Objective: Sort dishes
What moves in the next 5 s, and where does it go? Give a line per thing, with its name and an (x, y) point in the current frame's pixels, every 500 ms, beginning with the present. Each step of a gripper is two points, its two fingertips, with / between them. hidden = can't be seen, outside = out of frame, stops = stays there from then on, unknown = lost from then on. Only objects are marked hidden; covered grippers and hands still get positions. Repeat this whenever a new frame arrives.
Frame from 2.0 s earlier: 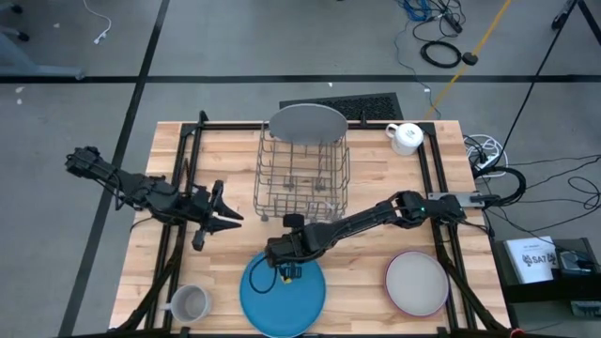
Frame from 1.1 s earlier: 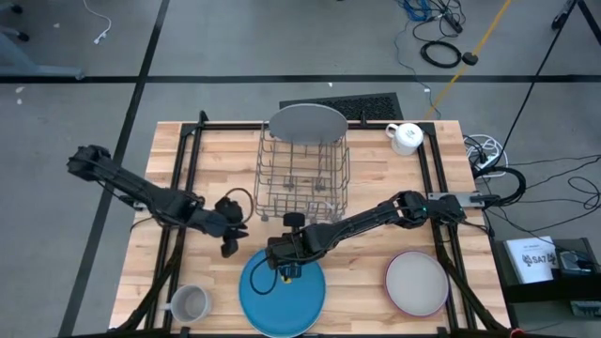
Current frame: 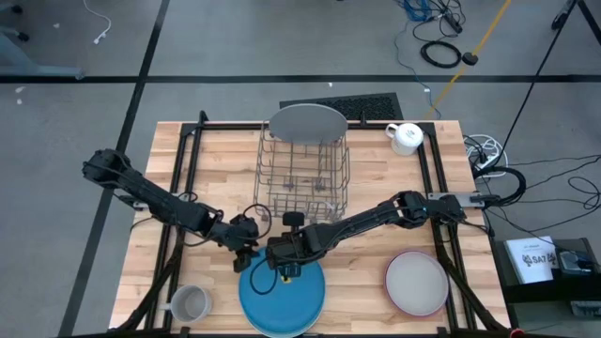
dark blue plate: (282, 291) (280, 288) (275, 290) (270, 292) (269, 291) (268, 289) (269, 290) (272, 290) (269, 271) (266, 244) (260, 222)
light blue plate: (283, 295) (282, 295) (278, 295) (272, 295) stops
robot's left gripper: (258, 247)/(259, 256) (261, 248)/(262, 258) (261, 251)/(261, 252) (260, 249)/(260, 249) (261, 248)/(261, 248) (262, 244)/(262, 244) (263, 241)/(263, 242) (268, 233)/(268, 240) (261, 224)/(260, 231) (254, 214)/(252, 222) (241, 209)/(237, 217)
robot's right gripper: (283, 241)/(283, 241) (282, 240)/(282, 240) (281, 241)/(281, 241) (279, 243)/(279, 241) (276, 254)/(277, 243) (276, 249)/(277, 245) (276, 245)/(276, 244) (276, 248)/(276, 248) (273, 232)/(273, 232) (277, 209)/(277, 209) (277, 192)/(277, 192)

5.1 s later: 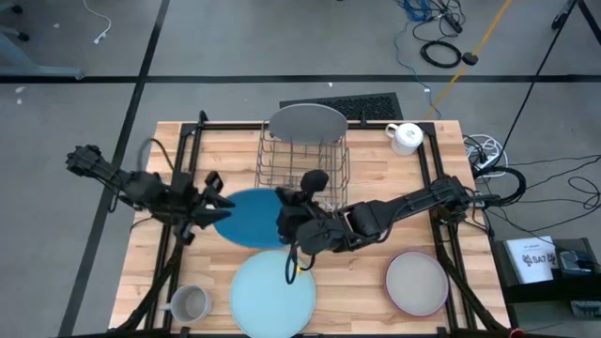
dark blue plate: (258, 218) (267, 188) (270, 159) (284, 131) (302, 122) (308, 121) (308, 122) (306, 118) (306, 120) (308, 123) (308, 125)
robot's left gripper: (234, 204)/(230, 212) (191, 176)/(185, 186) (185, 173)/(179, 183) (182, 170)/(176, 180) (180, 169)/(174, 179) (178, 168)/(174, 179) (182, 171)/(179, 182) (187, 172)/(185, 183) stops
robot's right gripper: (278, 187)/(278, 187) (290, 163)/(290, 163) (288, 138)/(288, 138) (299, 101)/(299, 101) (299, 96)/(299, 96) (297, 98)/(297, 98) (296, 96)/(296, 96) (292, 92)/(292, 92) (292, 94)/(292, 94) (295, 101)/(295, 101) (292, 108)/(291, 108)

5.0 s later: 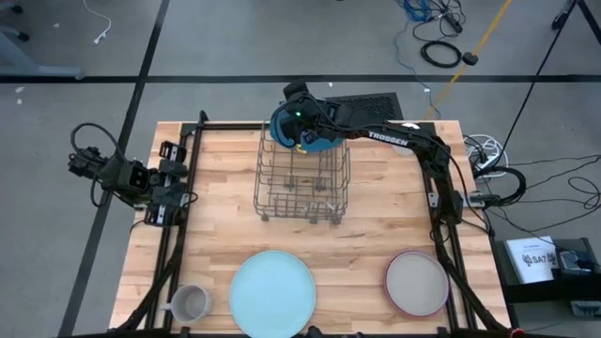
robot's left gripper: (190, 173)/(188, 184) (193, 168)/(191, 179) (195, 165)/(194, 175) (196, 165)/(194, 175) (195, 165)/(194, 176) (195, 165)/(194, 176) (191, 166)/(189, 176) (204, 198)/(198, 208) (227, 215)/(221, 225) stops
robot's right gripper: (292, 108)/(291, 108) (291, 118)/(287, 107) (285, 117)/(282, 105) (290, 114)/(290, 99) (295, 116)/(295, 102) (295, 136)/(294, 121) (302, 209)/(297, 194) (302, 263)/(300, 248) (309, 262)/(311, 250) (305, 265)/(308, 254) (301, 273)/(304, 262)

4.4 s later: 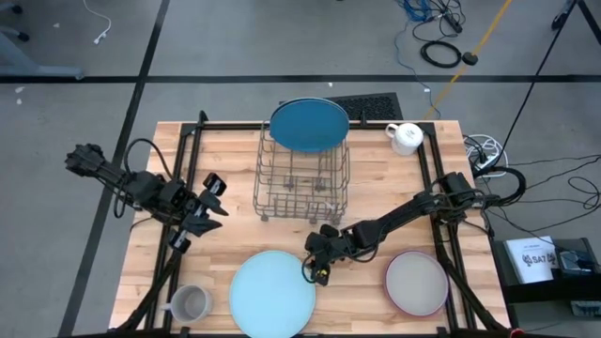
light blue plate: (272, 295) (270, 296) (268, 296) (269, 296) (273, 283) (281, 241) (291, 184) (301, 128) (309, 134) stops
robot's left gripper: (227, 214)/(221, 224) (228, 212)/(222, 222) (229, 210)/(224, 220) (229, 210)/(224, 220) (229, 210)/(224, 220) (225, 208)/(220, 218) (211, 206)/(205, 216) (219, 203)/(215, 214) (235, 186)/(235, 196) stops
robot's right gripper: (306, 266)/(309, 255) (302, 271)/(305, 260) (295, 276)/(298, 268) (295, 269)/(295, 268) (292, 253)/(292, 253) (304, 201)/(304, 201) (340, 129)/(340, 129) (330, 110)/(330, 110) (324, 115)/(324, 115) (323, 119)/(323, 119) (325, 115)/(326, 112)

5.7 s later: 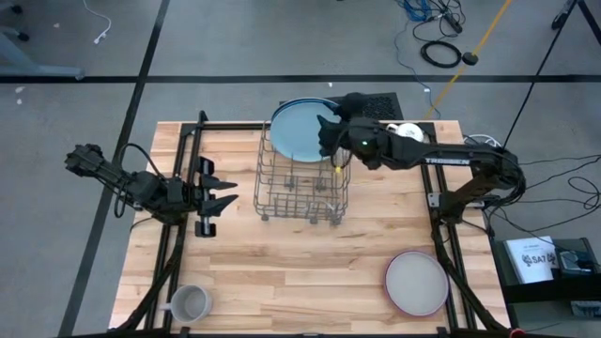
small light gray plate: (417, 284) (417, 284) (417, 284) (417, 284) (417, 284) (415, 281) (414, 278) (398, 268) (380, 259) (378, 257) (376, 255)
small purple plate: (416, 284) (416, 284) (416, 284) (416, 284) (416, 284) (415, 282) (413, 279) (398, 269) (380, 260) (378, 258) (376, 255)
small red plate: (416, 284) (416, 284) (416, 284) (416, 284) (416, 284) (415, 283) (413, 279) (398, 269) (380, 260) (378, 258) (376, 256)
robot's left gripper: (237, 185)/(237, 195) (234, 182)/(234, 193) (227, 177)/(228, 187) (228, 173)/(229, 183) (228, 167)/(229, 177) stops
robot's right gripper: (318, 116)/(324, 103) (349, 149)/(353, 136) (381, 212)/(381, 202) (401, 255)/(403, 246) (418, 259)/(418, 251) (415, 260)/(417, 251) (394, 272)/(396, 264) (371, 270)/(373, 262) (350, 250)/(351, 243) (364, 244)/(365, 235) (381, 230)/(383, 222)

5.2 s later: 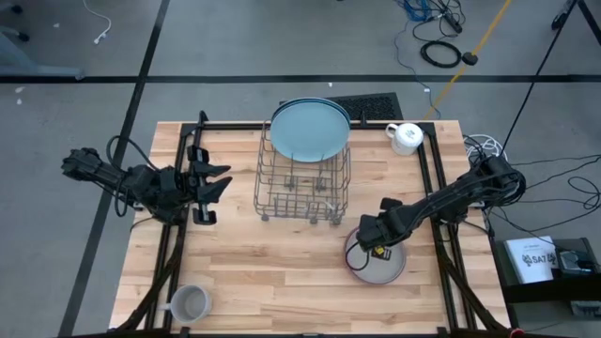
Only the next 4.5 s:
small light gray plate: (376, 254) (381, 258) (384, 260) (385, 254) (378, 251) (370, 254) (364, 251) (363, 248) (368, 256) (369, 257)
robot's left gripper: (230, 167)/(231, 177) (230, 167)/(231, 177) (230, 167)/(231, 177) (230, 167)/(231, 177) (230, 167)/(231, 177) (230, 167)/(232, 177) (231, 167)/(233, 177) (247, 169)/(249, 178) stops
robot's right gripper: (380, 234)/(382, 226) (371, 241)/(372, 233) (367, 242)/(367, 234) (369, 238)/(368, 232) (368, 234)/(368, 234) (364, 228)/(364, 228) (356, 223)/(356, 223) (352, 215)/(352, 215) (362, 228)/(363, 222) (363, 238)/(363, 228)

